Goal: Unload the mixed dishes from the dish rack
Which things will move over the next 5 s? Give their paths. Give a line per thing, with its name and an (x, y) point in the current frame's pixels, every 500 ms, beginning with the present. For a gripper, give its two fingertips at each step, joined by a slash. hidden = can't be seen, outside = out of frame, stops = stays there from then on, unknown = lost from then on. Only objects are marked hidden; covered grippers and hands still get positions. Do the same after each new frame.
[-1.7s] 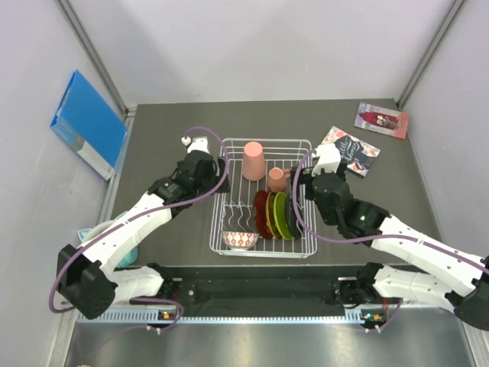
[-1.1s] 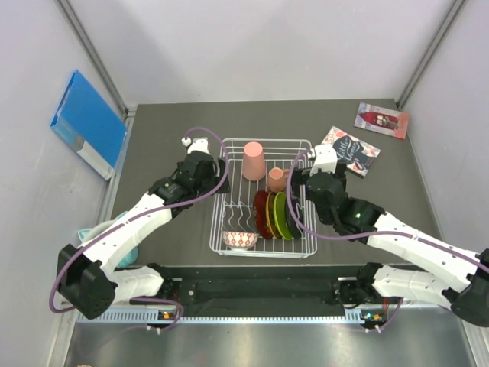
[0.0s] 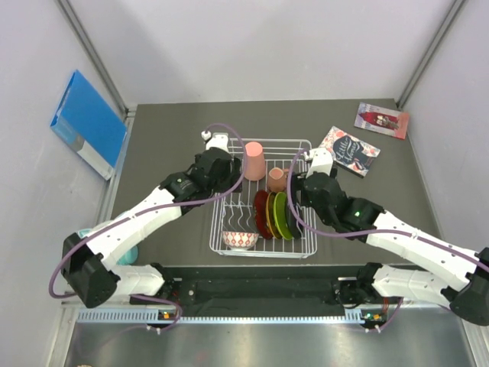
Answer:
tall pink tumbler: (254, 161) (254, 161) (254, 161) (253, 159) (254, 153) (267, 143) (270, 145) (270, 144) (271, 145) (275, 146) (329, 130)
robot's left gripper: (215, 178)/(239, 179) (240, 148)/(266, 150) (238, 151)/(263, 153) (241, 151)/(259, 152) (235, 136)/(255, 136) (245, 132)/(253, 128) (255, 135)/(250, 134) (257, 135)/(251, 133) (259, 137)/(254, 135) (262, 140)/(257, 138) (243, 141)/(252, 132)
robot's right gripper: (290, 187)/(315, 182) (286, 186)/(315, 180) (287, 184)/(316, 178) (287, 185)/(316, 178) (291, 181)/(321, 176) (317, 149)/(337, 150) (296, 155)/(302, 153) (292, 154)/(299, 152) (298, 155)/(307, 152) (285, 150)/(288, 149) (350, 126)/(351, 126)

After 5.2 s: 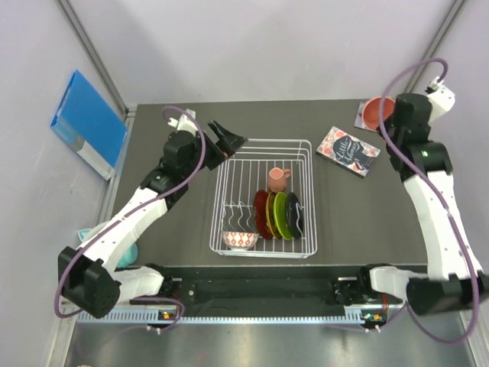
tall pink tumbler: (377, 115) (387, 172) (385, 185) (381, 182) (375, 187) (369, 192) (361, 190) (367, 192) (359, 190) stops
robot's left gripper: (229, 151)/(245, 138) (212, 176)/(231, 162) (211, 182)/(231, 168) (213, 187)/(234, 173) (215, 188)/(236, 174) (216, 189)/(237, 176) (219, 191)/(240, 178) (221, 191)/(242, 178) (220, 187)/(242, 175) (218, 182)/(241, 171) (240, 154)/(265, 153)
robot's right gripper: (389, 123)/(389, 123) (400, 189)/(400, 189) (393, 195)/(393, 196) (389, 196)/(390, 196) (385, 202)/(385, 202) (373, 208)/(375, 210) (378, 187)/(384, 195) (380, 180)/(386, 187) (375, 161)/(382, 168) (349, 160)/(363, 166) (319, 159)/(344, 161)

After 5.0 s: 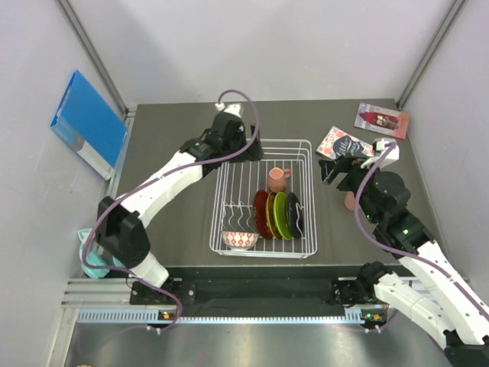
small pink mug with handle: (278, 180) (278, 180) (278, 180) (278, 180) (278, 180) (275, 180) (272, 165) (270, 143) (273, 138) (281, 148) (294, 150)
robot's left gripper: (237, 155)/(262, 153) (264, 157)/(287, 163) (262, 169)/(284, 177) (269, 171)/(288, 180) (269, 178)/(284, 186) (267, 178)/(282, 186) (267, 161)/(283, 170) (268, 143)/(281, 145) (275, 143)/(271, 134) (283, 154)/(278, 144) (287, 159)/(282, 151)
robot's right gripper: (320, 159)/(345, 161) (314, 158)/(339, 156) (311, 162)/(336, 160) (311, 163)/(336, 161) (310, 165)/(335, 162) (310, 165)/(335, 162) (309, 161)/(334, 161) (319, 157)/(341, 155) (308, 162)/(322, 160) (292, 158)/(305, 155) (292, 154)/(293, 154)

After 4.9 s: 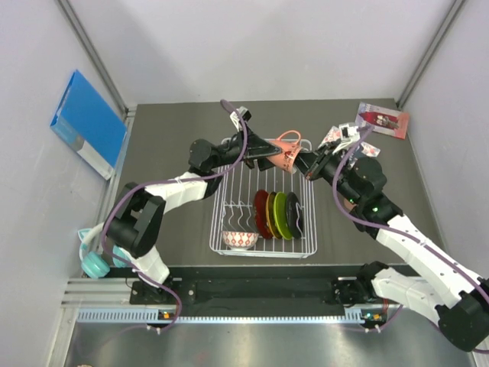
small pink mug with handle: (284, 153) (341, 137) (381, 139) (403, 152) (397, 170) (388, 178) (384, 179) (387, 170) stops
robot's left gripper: (287, 159)/(282, 150) (281, 154)/(279, 147) (259, 159)/(269, 148) (254, 173)/(266, 160) (252, 177)/(265, 163) (252, 184)/(266, 171) (253, 187)/(267, 174) (252, 189)/(266, 177) (252, 190)/(267, 178) stops
robot's right gripper: (290, 153)/(291, 153) (324, 149)/(325, 149) (398, 140)/(400, 141) (408, 160)/(409, 161) (401, 181)/(402, 182) (389, 191)/(390, 192) (384, 184)/(389, 189) (391, 149)/(396, 155) (389, 157)/(395, 164) (384, 153)/(400, 171) (382, 158)/(398, 174)

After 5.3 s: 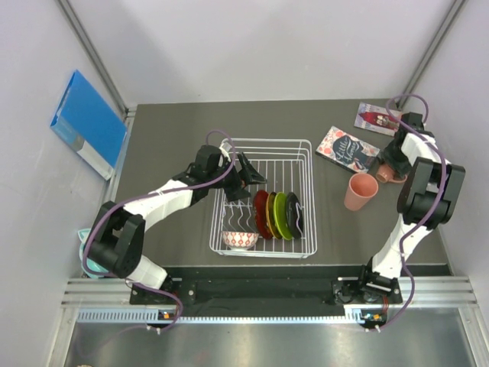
small pink mug with handle: (389, 171) (391, 168) (392, 167) (395, 155) (395, 125) (344, 151) (294, 177) (272, 191) (268, 192) (264, 188) (260, 181)
robot's left gripper: (251, 194)/(266, 181) (251, 195)/(266, 182) (252, 196)/(267, 184) (253, 198)/(269, 186) (247, 183)/(266, 174) (219, 159)/(243, 155) (245, 174)/(262, 174) (262, 182)/(269, 181) (267, 184)/(267, 184) (266, 181)/(266, 181) (257, 171)/(257, 171)
robot's right gripper: (383, 166)/(395, 176) (384, 167)/(395, 178) (393, 161)/(404, 174) (400, 165)/(410, 179) (369, 114)/(383, 124) (290, 174)/(305, 168) (279, 192)/(291, 181) (272, 194)/(283, 184) (267, 199)/(276, 189) (269, 196)/(280, 186) (280, 172)/(304, 163)

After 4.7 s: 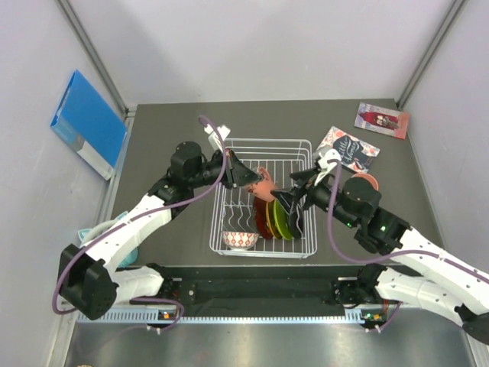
small pink mug with handle: (262, 186) (258, 177) (257, 194) (269, 205) (276, 207) (279, 210) (284, 192) (338, 159) (389, 149) (391, 176) (387, 188)
robot's left gripper: (261, 176)/(262, 177) (262, 175)/(262, 175) (255, 202)/(255, 202) (269, 215)/(269, 215) (276, 213)/(276, 214) (277, 218)/(277, 218) (272, 175)/(278, 205) (247, 150)/(270, 174) (242, 166)/(269, 176) (236, 171)/(263, 176) (244, 180)/(270, 186)
robot's right gripper: (272, 190)/(289, 175) (278, 149)/(304, 145) (279, 157)/(304, 151) (273, 180)/(292, 170) (274, 193)/(286, 184) (277, 196)/(278, 195) (286, 182)/(287, 182) (360, 133)/(361, 133) (404, 147)/(405, 148) (404, 180)/(404, 181) (397, 194)/(398, 195)

